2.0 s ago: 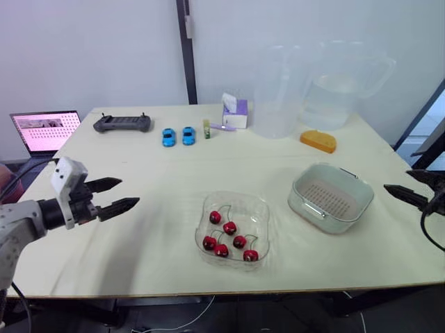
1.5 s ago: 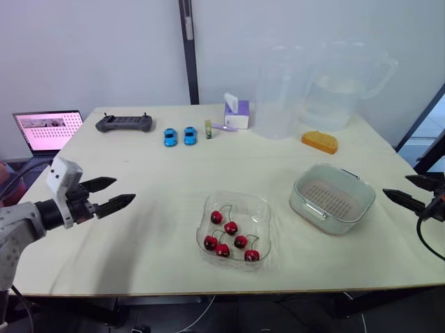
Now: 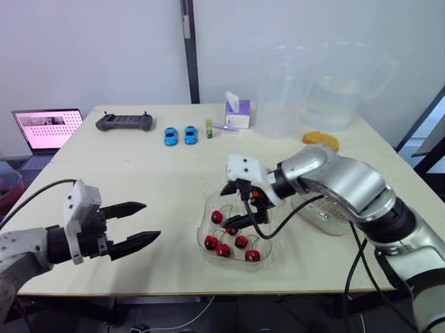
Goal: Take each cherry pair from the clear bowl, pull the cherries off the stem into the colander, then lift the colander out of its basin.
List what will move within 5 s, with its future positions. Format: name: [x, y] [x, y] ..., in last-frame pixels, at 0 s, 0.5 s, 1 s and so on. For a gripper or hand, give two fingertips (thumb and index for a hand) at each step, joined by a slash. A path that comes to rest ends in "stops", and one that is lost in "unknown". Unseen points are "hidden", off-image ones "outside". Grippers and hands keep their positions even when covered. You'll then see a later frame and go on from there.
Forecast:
red cherry: [230, 228] [230, 228] [230, 227] [230, 220] [220, 181] [214, 177] [211, 184] [212, 189] [218, 191] [223, 190] [226, 191]
red cherry: [216, 217] [216, 217] [214, 218] [215, 214] [204, 181] [196, 180] [190, 189] [189, 196] [194, 197] [199, 198] [200, 196]
green forked cherry stem: [226, 210] [226, 210] [225, 210] [222, 201] [208, 164] [200, 163] [195, 172] [193, 178] [199, 179] [203, 180] [205, 178]
left gripper: [146, 205]/[161, 232] [146, 209]/[161, 236] [147, 207]/[162, 234] [149, 199]/[163, 226] [162, 162]/[175, 182] [177, 159]/[186, 173] [191, 167]/[197, 174] [203, 172]/[206, 175] [209, 173]/[212, 176] [215, 174]/[217, 177] [216, 171]/[219, 173]
right gripper: [220, 194]/[222, 225] [227, 212]/[230, 234] [225, 217]/[229, 234] [228, 214]/[232, 225] [218, 175]/[222, 187] [211, 171]/[217, 183] [207, 178]/[214, 191] [207, 181]/[212, 196] [214, 179]/[211, 199] [220, 180]/[213, 199] [225, 183]/[217, 199]
human hand: outside [6, 164]/[8, 172] [18, 164]/[19, 171] outside outside outside outside outside outside outside outside

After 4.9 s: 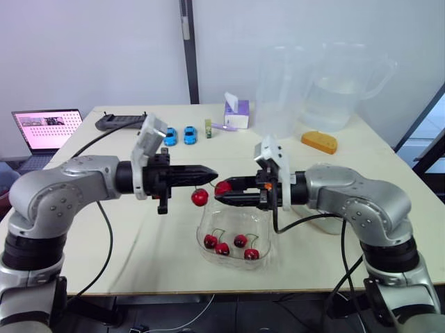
red cherry: [223, 189] [235, 198] [309, 176] [337, 190] hidden hidden hidden hidden [350, 198] stops
red cherry: [200, 198] [203, 191] [199, 198] [198, 199] [206, 191] [216, 196] [225, 204] [258, 192] [317, 183] [320, 190] [322, 193]
green forked cherry stem: [204, 179] [210, 174] [205, 181] [204, 181] [211, 173] [214, 172] [215, 173] [216, 175] [213, 180] [201, 186] [157, 211]
left gripper: [216, 173]/[218, 175] [217, 164]/[220, 167] [212, 173]/[215, 175] [210, 172]/[213, 174] [218, 164]/[221, 166] [220, 161]/[223, 164] [221, 161]/[224, 163] [221, 162]/[224, 164] [218, 167]/[221, 169] [205, 174]/[209, 176] [159, 200]/[161, 202]
right gripper: [222, 181]/[214, 197] [236, 191]/[227, 206] [309, 171]/[302, 182] [328, 160]/[316, 177] [239, 178]/[234, 203] [221, 189]/[218, 211] [226, 197]/[222, 214] [257, 186]/[251, 197] [317, 172]/[310, 183] [300, 141]/[298, 159] [280, 146]/[283, 169]

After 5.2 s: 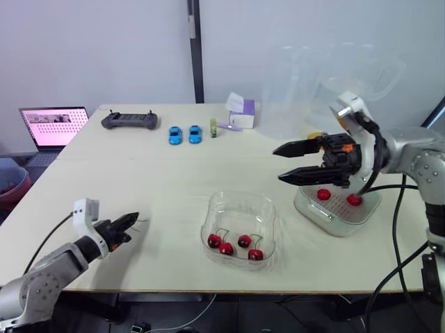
red cherry: [323, 194] [321, 194] hidden hidden hidden [311, 188] [311, 188] [311, 188] [311, 188] [311, 188] hidden
red cherry: [225, 249] [225, 249] [225, 249] [225, 249] [225, 249] [225, 249] [226, 246] [227, 245] [228, 245] [226, 240] [227, 217]
red cherry: [213, 241] [213, 241] [213, 241] [213, 241] [213, 241] [213, 241] [213, 241] [213, 241] [213, 240] [212, 235] [212, 213]
green forked cherry stem: [222, 232] [222, 232] [222, 232] [222, 232] [222, 232] [222, 232] [220, 231] [219, 230] [219, 230] [218, 224] [217, 200]
left gripper: [137, 212]/[139, 214] [117, 218]/[137, 218] [144, 205]/[158, 229] [165, 201]/[174, 234] [169, 199]/[179, 234] [166, 198]/[177, 231] [165, 195]/[177, 226] [167, 195]/[179, 226] [166, 192]/[178, 222] [165, 191]/[176, 220] [171, 178]/[183, 204]
right gripper: [273, 153]/[277, 177] [272, 153]/[276, 178] [267, 172]/[271, 203] [251, 198]/[256, 227] [232, 224]/[238, 246] [223, 232]/[229, 253] [222, 235]/[227, 252] [224, 234]/[229, 249] [228, 233]/[230, 251] [225, 233]/[230, 247] [226, 209]/[232, 223]

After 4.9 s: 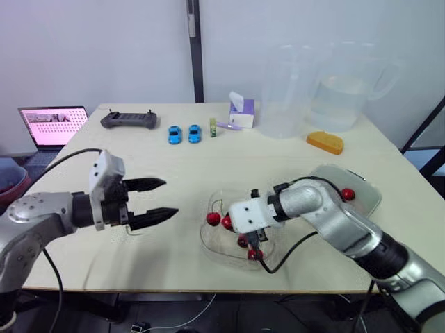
red cherry: [228, 223] [222, 192] [221, 179] [226, 178] [227, 177] [228, 176] [234, 175] [246, 177] [259, 179] [278, 181] [323, 187]
red cherry: [213, 219] [208, 193] [206, 180] [211, 180] stops
green forked cherry stem: [218, 205] [210, 178] [207, 164] [212, 164] [213, 164] [213, 162] [215, 161] [217, 162] [219, 163] [220, 164] [216, 165]
pair of red cherries with stem: [250, 247] [248, 243] [241, 230] stops
clear plastic bowl: [238, 229] [236, 225] [230, 216] stops
left gripper: [166, 182]/[179, 210] [190, 161]/[202, 183] [210, 151]/[223, 171] [213, 146]/[228, 163] [219, 150]/[228, 157] [223, 154]/[226, 157] [226, 151]/[228, 154] [227, 152]/[230, 154] [229, 152]/[232, 155] [229, 152]/[232, 155] [225, 154]/[227, 156]
right gripper: [227, 215]/[233, 230] [219, 185]/[227, 198] [218, 172]/[226, 185] [222, 171]/[231, 184] [223, 170]/[233, 184] [229, 163]/[235, 186] [246, 144]/[241, 175] [254, 155]/[249, 179] [262, 166]/[256, 182] [278, 175]/[271, 185] [324, 180]/[317, 189]

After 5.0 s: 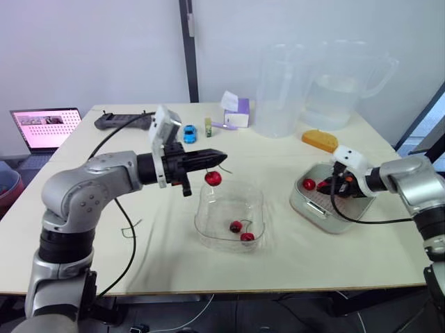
red cherry: [323, 187] [316, 191] [323, 195] hidden hidden hidden hidden hidden hidden hidden [322, 194]
red cherry: [213, 178] [216, 176] [220, 175] [222, 175] [224, 175] [224, 173] [225, 176] [232, 188] [264, 196] [313, 200] [344, 207]
green forked cherry stem: [216, 165] [219, 162] [225, 162] [226, 162] [227, 161] [227, 161] [227, 161] [229, 163] [227, 165] [222, 167] [214, 167]
left gripper: [225, 154]/[227, 156] [227, 151]/[230, 153] [232, 150]/[235, 153] [234, 150]/[237, 153] [235, 150]/[238, 152] [234, 148]/[237, 151] [235, 149]/[238, 151] [236, 150]/[238, 152] [232, 152]/[235, 154] [227, 154]/[230, 156] [218, 154]/[221, 156]
right gripper: [324, 180]/[317, 189] [314, 163]/[306, 185] [222, 166]/[215, 194] [225, 169]/[214, 187] [220, 180]/[215, 194] [226, 166]/[214, 188] [226, 170]/[214, 182] [232, 182]/[222, 194] [266, 185]/[257, 201] [318, 182]/[310, 204] [343, 162]/[337, 185]

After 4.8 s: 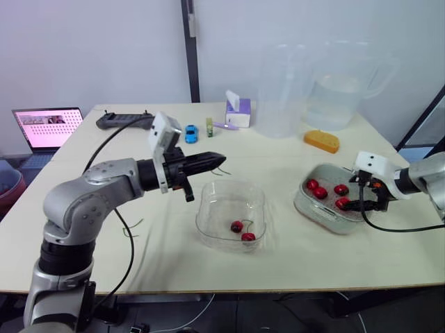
red cherry: [341, 189] [336, 187] [336, 187] [336, 187] [336, 187] [336, 187] hidden hidden [332, 185] stops
red cherry: [312, 185] [312, 189] [317, 192] [319, 194] hidden [318, 194] hidden hidden hidden hidden hidden
red cherry: [320, 193] [325, 195] [330, 195] [332, 194] [331, 193] [329, 192] hidden hidden [325, 190] stops
red cherry: [342, 203] [347, 212] [352, 216] [354, 218] [354, 218] [351, 216] hidden hidden hidden [344, 206] [341, 203]
green forked cherry stem: [218, 169] [207, 164] [147, 213] [123, 235] [122, 237] [122, 237] hidden hidden [119, 240] stops
left gripper: [223, 156]/[227, 158] [211, 151]/[213, 153] [149, 201]/[151, 203] [117, 223]/[128, 224] [108, 197]/[126, 208] [142, 187]/[154, 215] [157, 195]/[166, 227] [157, 189]/[168, 220] [156, 183]/[170, 212] [157, 186]/[170, 215] [160, 185]/[172, 216]
right gripper: [349, 180]/[342, 206] [335, 133]/[330, 154] [287, 142]/[291, 166] [263, 150]/[268, 176] [259, 162]/[262, 190] [245, 182]/[243, 210] [233, 205]/[236, 228] [230, 212]/[231, 232] [229, 216]/[229, 233] [234, 218]/[236, 232] [230, 215]/[234, 229]

